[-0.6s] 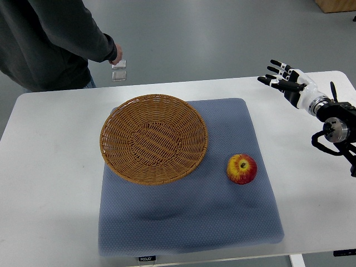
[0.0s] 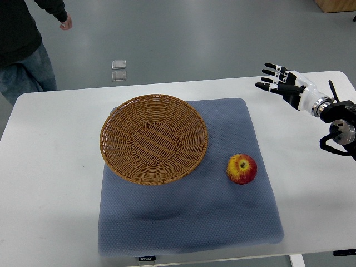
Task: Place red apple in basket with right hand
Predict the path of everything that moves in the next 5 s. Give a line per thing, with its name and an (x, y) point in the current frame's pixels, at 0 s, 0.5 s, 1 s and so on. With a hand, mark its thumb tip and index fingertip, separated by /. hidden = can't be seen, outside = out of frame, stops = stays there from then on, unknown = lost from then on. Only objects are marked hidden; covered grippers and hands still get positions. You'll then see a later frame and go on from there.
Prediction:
red apple: (242, 169) (242, 169) (242, 169) (242, 169) (242, 169) (242, 169) (242, 170) (235, 149) (220, 127) (179, 124) (154, 131)
black and white robot hand: (256, 85)/(265, 65) (261, 94)/(259, 65) (266, 103)/(252, 65) (263, 129)/(242, 95) (260, 156)/(232, 124) (258, 179)/(224, 150) (255, 187)/(222, 159) (243, 166)/(216, 142) (223, 143)/(202, 122) (183, 141)/(161, 120) (159, 147)/(136, 127)

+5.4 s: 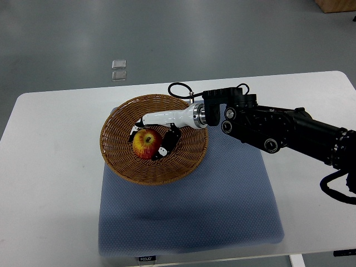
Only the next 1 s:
black and white robot hand: (152, 159)/(129, 141) (180, 120)/(172, 99) (208, 82)/(215, 58)

